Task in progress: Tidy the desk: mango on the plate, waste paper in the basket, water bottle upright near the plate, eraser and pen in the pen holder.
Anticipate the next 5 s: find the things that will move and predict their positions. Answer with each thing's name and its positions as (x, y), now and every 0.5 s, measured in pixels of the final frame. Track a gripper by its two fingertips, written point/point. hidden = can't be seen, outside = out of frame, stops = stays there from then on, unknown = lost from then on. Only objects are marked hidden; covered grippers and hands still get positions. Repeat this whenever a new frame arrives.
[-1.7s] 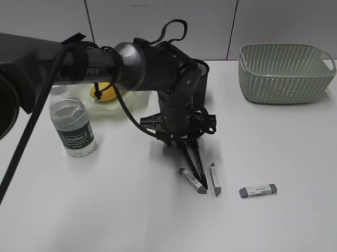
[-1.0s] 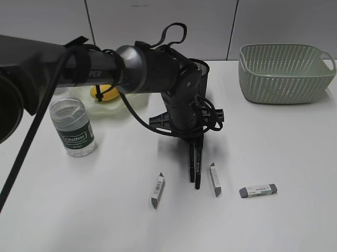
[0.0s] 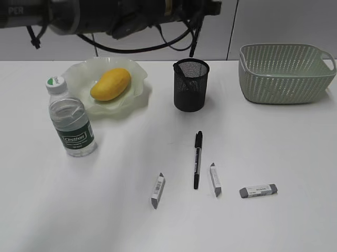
black marker pen: (198, 29) (199, 42) (194, 65) (190, 78) stops
robot's left gripper: outside/(209, 0) (205, 23)/(209, 24) (202, 31)/(211, 34) (164, 2)/(179, 4) (73, 28)/(87, 33) outside stops
robot's right gripper: outside outside outside outside outside outside outside outside outside outside (214, 137)/(233, 136)

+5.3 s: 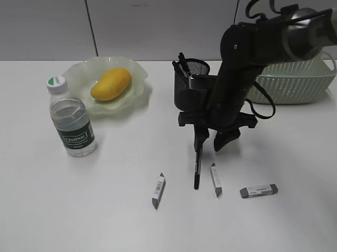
black marker pen: (197, 160) (197, 160) (198, 155) (197, 57) (198, 67) (199, 77) stops
robot's left gripper: outside outside outside outside outside outside outside outside outside (112, 137)/(130, 146) (154, 173)/(173, 183)
robot's right gripper: (196, 146)/(214, 147) (190, 150)/(208, 151) (194, 144)/(198, 145) outside (194, 36)/(198, 36) (191, 48)/(213, 43) (313, 89)/outside outside stops

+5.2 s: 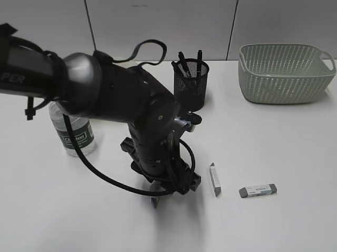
grey and white eraser: (158, 190) hidden (182, 53) (193, 64) (194, 90) stops
robot's left gripper: (156, 178)/(173, 188) (181, 150)/(185, 152) (192, 20)/(195, 21) (196, 39)/(199, 40) (186, 40)/(202, 43) (109, 42)/(118, 44) outside outside stops
robot's right gripper: outside outside outside outside outside outside outside outside outside outside (271, 172)/(284, 156)

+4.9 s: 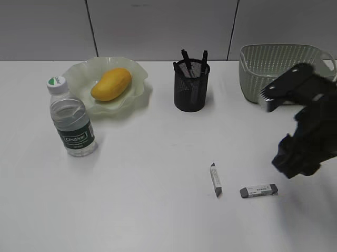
grey and white eraser: (258, 191) (258, 191) (258, 191) hidden hidden hidden (196, 38) (191, 65) (192, 76) stops
robot's right gripper: (281, 164)/(297, 149) (269, 182)/(271, 161) (265, 189)/(264, 168) (265, 194)/(263, 181) (263, 190)/(263, 182) (238, 53)/(247, 50) (198, 41)/(205, 41) (188, 57)/(202, 55) (225, 52)/(246, 45) outside outside

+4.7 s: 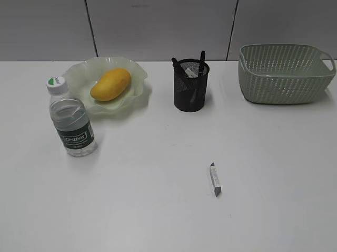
grey and white eraser: (215, 180) (215, 180) (215, 180) (215, 180) (215, 180) (214, 179) (213, 157) (227, 62) hidden (191, 74) (190, 89)
robot's left gripper: outside outside (38, 101)/(49, 107) (174, 140)/(199, 146) (207, 159)/(232, 163) (208, 170)/(224, 174) (211, 164)/(215, 165) (224, 29)/(228, 29) (198, 31)/(201, 31) (194, 43)/(205, 45) (147, 13)/(159, 15)

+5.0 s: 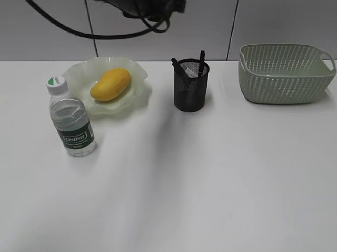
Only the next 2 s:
robot's left gripper: (147, 13)/(159, 15) (80, 28)/(94, 33) outside stops

